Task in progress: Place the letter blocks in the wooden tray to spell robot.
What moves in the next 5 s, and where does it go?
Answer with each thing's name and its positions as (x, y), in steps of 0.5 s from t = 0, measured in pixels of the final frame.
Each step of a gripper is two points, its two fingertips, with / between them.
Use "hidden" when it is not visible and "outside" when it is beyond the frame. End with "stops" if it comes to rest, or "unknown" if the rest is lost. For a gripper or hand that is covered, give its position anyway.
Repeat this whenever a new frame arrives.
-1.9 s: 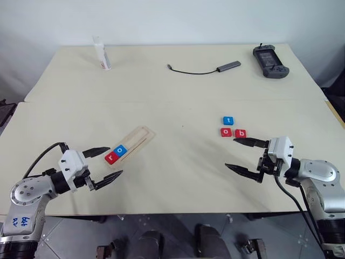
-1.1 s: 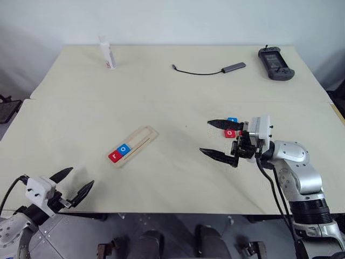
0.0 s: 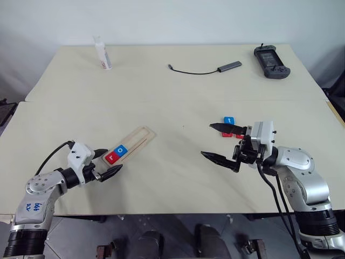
wooden tray: (129, 147) (130, 148) (192, 158) (197, 157) (193, 155) stops
red letter r block: (112, 158) (112, 158) (170, 156) (175, 153) (171, 152) stops
blue letter o block: (121, 151) (121, 151) (181, 156) (186, 153) (182, 152) stops
left gripper: (108, 150)/(123, 165) (110, 151)/(123, 165) (172, 148)/(174, 169) (177, 145)/(177, 165) (165, 144)/(167, 166) (146, 145)/(151, 168) (147, 143)/(154, 166) (147, 143)/(157, 166) (147, 144)/(157, 166) (147, 143)/(157, 165) (152, 143)/(161, 166)
right gripper: (209, 125)/(201, 152) (210, 134)/(204, 160) (246, 149)/(234, 174) (263, 158)/(247, 181) (269, 158)/(252, 179) (304, 164)/(278, 178) (269, 129)/(248, 142) (247, 115)/(230, 130) (250, 119)/(235, 133) (248, 126)/(236, 134) (246, 137)/(236, 140)

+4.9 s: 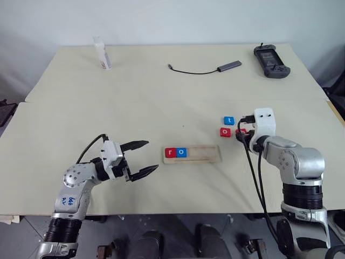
red letter b block: (241, 133) (242, 157) (243, 159) (241, 157) (233, 153) (207, 150) (193, 151) stops
left gripper: (149, 142)/(159, 165) (161, 147)/(167, 172) (158, 148)/(164, 173) (157, 149)/(163, 174) (156, 149)/(163, 174) (154, 148)/(162, 173) (152, 148)/(162, 172) (151, 146)/(161, 169) (150, 143)/(159, 165) (151, 140)/(160, 162) (150, 140)/(161, 161)
right gripper: (246, 132)/(236, 135) (249, 158)/(237, 159) (257, 147)/(241, 161) (246, 150)/(240, 162) (234, 147)/(233, 159) (207, 144)/(207, 156) (194, 141)/(193, 159) (223, 141)/(216, 160) (273, 146)/(252, 159) (266, 130)/(244, 141) (240, 117)/(223, 129)

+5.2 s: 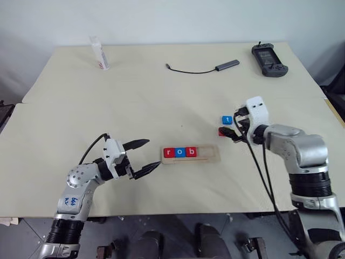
red letter o block: (224, 132) (224, 132) (246, 129) (245, 160) (246, 161) (239, 159) (221, 155) (205, 151) stops
left gripper: (150, 140)/(161, 161) (149, 142)/(160, 163) (155, 138)/(166, 161) (162, 139)/(170, 161) (161, 143)/(169, 167) (159, 147)/(167, 171) (156, 147)/(165, 172) (153, 147)/(163, 170) stops
right gripper: (235, 115)/(218, 129) (231, 129)/(218, 132) (252, 130)/(240, 132) (255, 158)/(230, 160) (251, 150)/(241, 166) (239, 148)/(236, 168) (219, 146)/(217, 162) (199, 144)/(199, 160) (216, 145)/(214, 155) (209, 148)/(209, 149) (210, 146)/(210, 147)

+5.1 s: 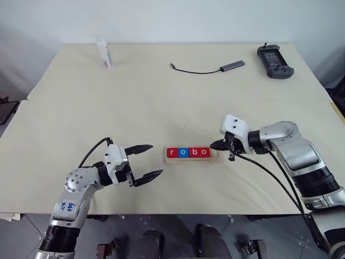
blue letter o block: (183, 152) (181, 153) (181, 153) (179, 152) (178, 152) (177, 152) (176, 152) (177, 152) (177, 152) stops
red letter b block: (194, 152) (191, 153) (191, 153) (190, 152) (188, 152) (187, 152) (187, 152) (187, 152) stops
red letter o block: (205, 152) (202, 153) (202, 153) (200, 152) (199, 152) (198, 152) (197, 152) (197, 152) stops
blue letter t block: hidden (232, 121) (232, 121) (230, 121) (228, 120) (227, 124) (239, 151) (241, 155) (241, 158) (226, 154) (211, 149)
left gripper: (153, 146)/(163, 170) (153, 145)/(163, 169) (154, 145)/(164, 168) (156, 144)/(165, 167) (157, 144)/(166, 167) (158, 143)/(168, 167) (162, 144)/(170, 168) (161, 144)/(168, 169) stops
right gripper: (210, 145)/(210, 147) (207, 151)/(207, 152) (221, 140)/(215, 142) (234, 128)/(222, 131) (242, 119)/(226, 122) (233, 123)/(223, 126) (246, 151)/(234, 154) (249, 147)/(240, 160) (249, 146)/(244, 166) (232, 145)/(229, 161) (214, 144)/(214, 155)

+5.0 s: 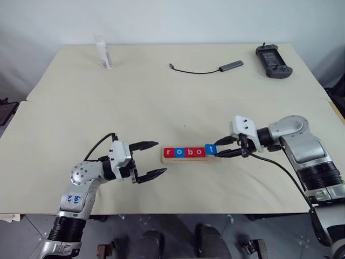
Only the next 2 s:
right gripper: (214, 144)/(214, 155) (211, 145)/(212, 159) (210, 143)/(211, 158) (207, 158)/(207, 159) (209, 155)/(209, 157)

